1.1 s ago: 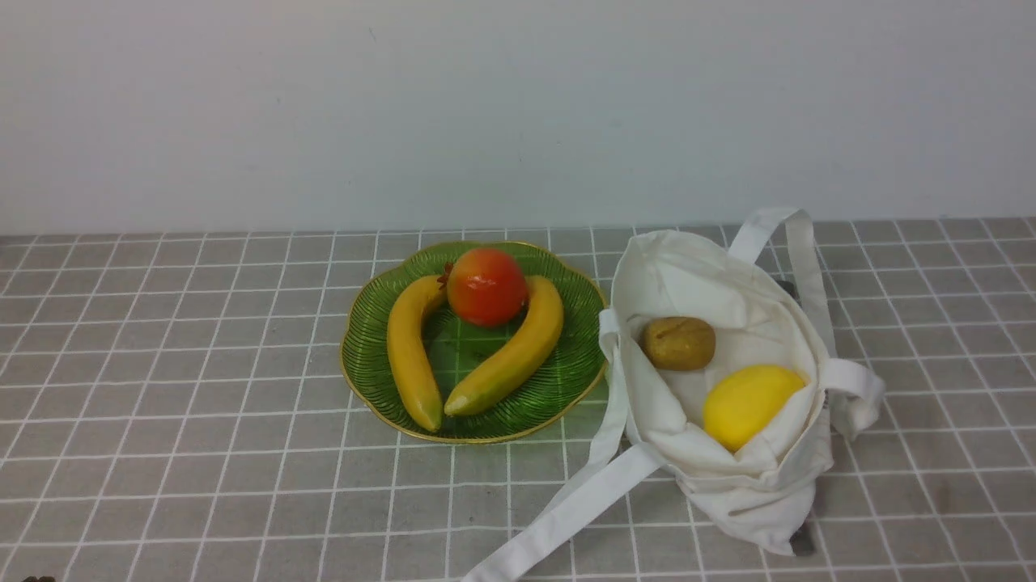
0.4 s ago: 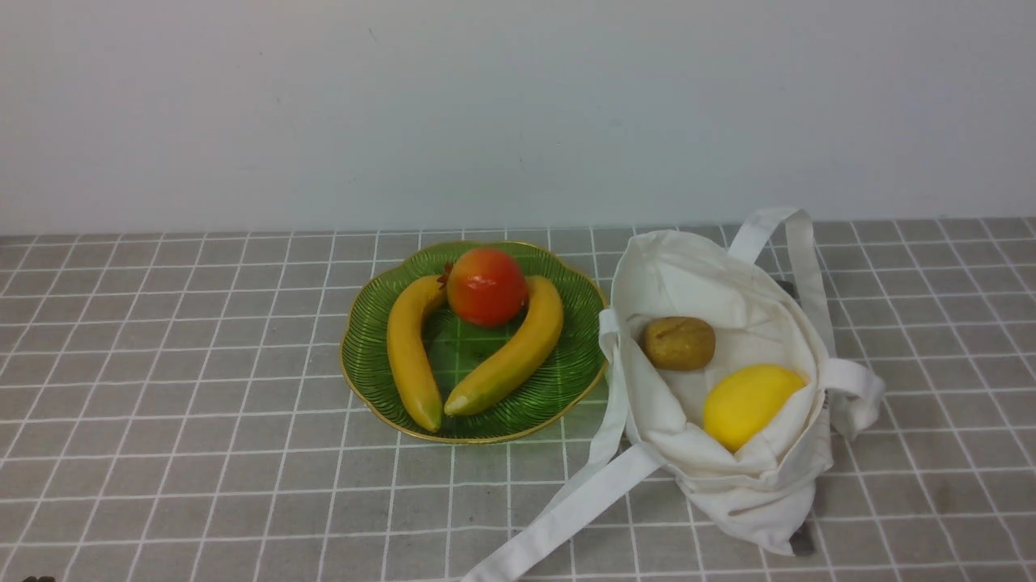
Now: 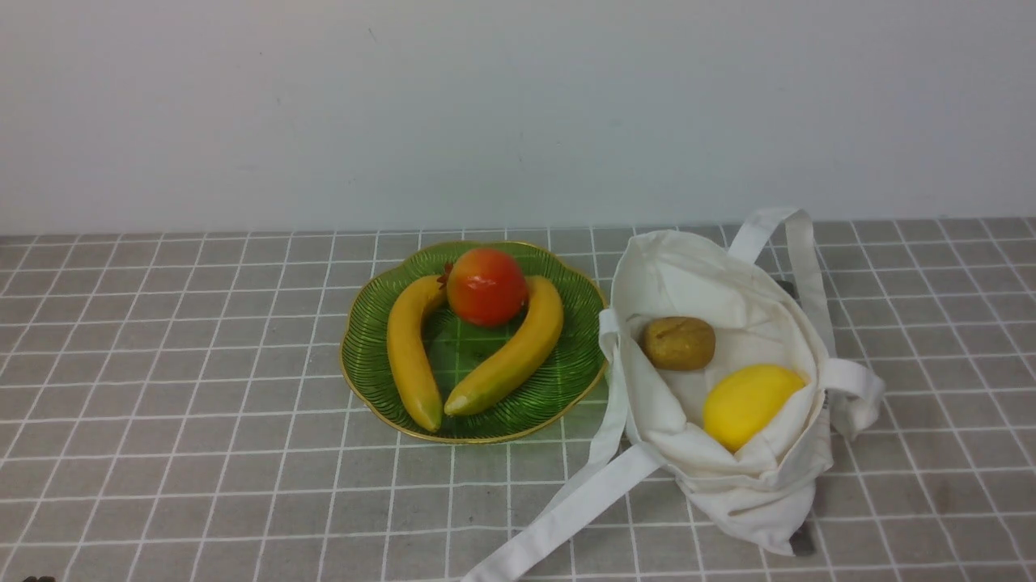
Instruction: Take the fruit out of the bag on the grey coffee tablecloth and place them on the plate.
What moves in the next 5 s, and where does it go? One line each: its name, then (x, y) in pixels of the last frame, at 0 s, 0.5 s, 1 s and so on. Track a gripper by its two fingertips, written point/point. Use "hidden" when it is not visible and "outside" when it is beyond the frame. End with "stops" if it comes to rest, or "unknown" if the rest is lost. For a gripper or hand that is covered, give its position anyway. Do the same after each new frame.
brown kiwi: (678, 343) (678, 343) (678, 343) (678, 343) (678, 343) (678, 343) (678, 343) (675, 335) (686, 327) (698, 296) (628, 281)
robot's right gripper: outside outside outside outside (980, 478)/(981, 478) (683, 349)/(701, 346) (643, 332)/(709, 325) (640, 326)/(704, 326) (649, 360)/(709, 356) (686, 334)/(730, 330) (547, 319)/(591, 312)

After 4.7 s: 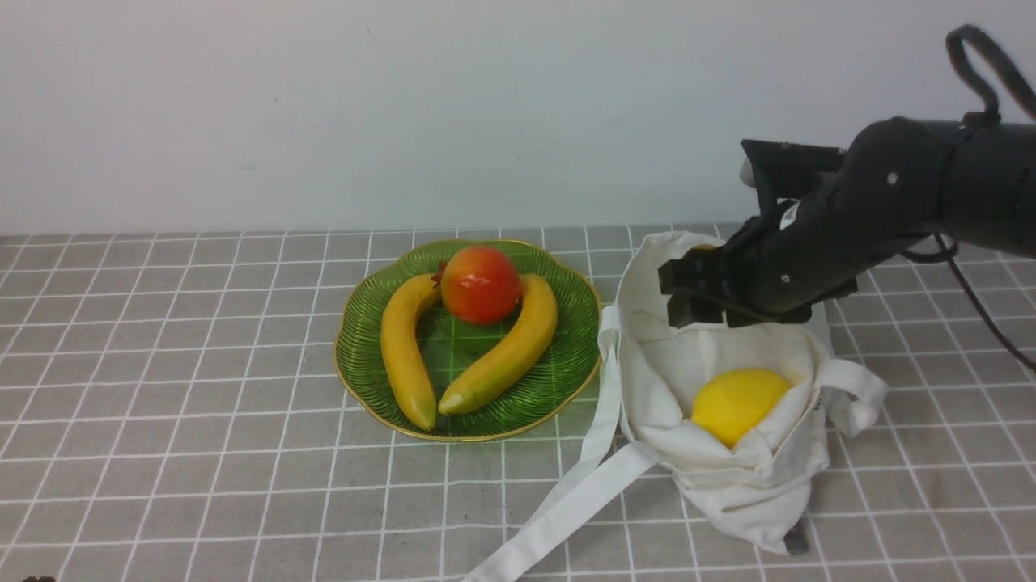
brown kiwi: (704, 272) (562, 289) (475, 314) (474, 336) stops
robot's right gripper: (675, 314)/(721, 314) (468, 311)/(513, 297) (448, 332)/(520, 304) (568, 245)/(613, 234) (997, 153)/(998, 153) outside outside outside outside outside outside

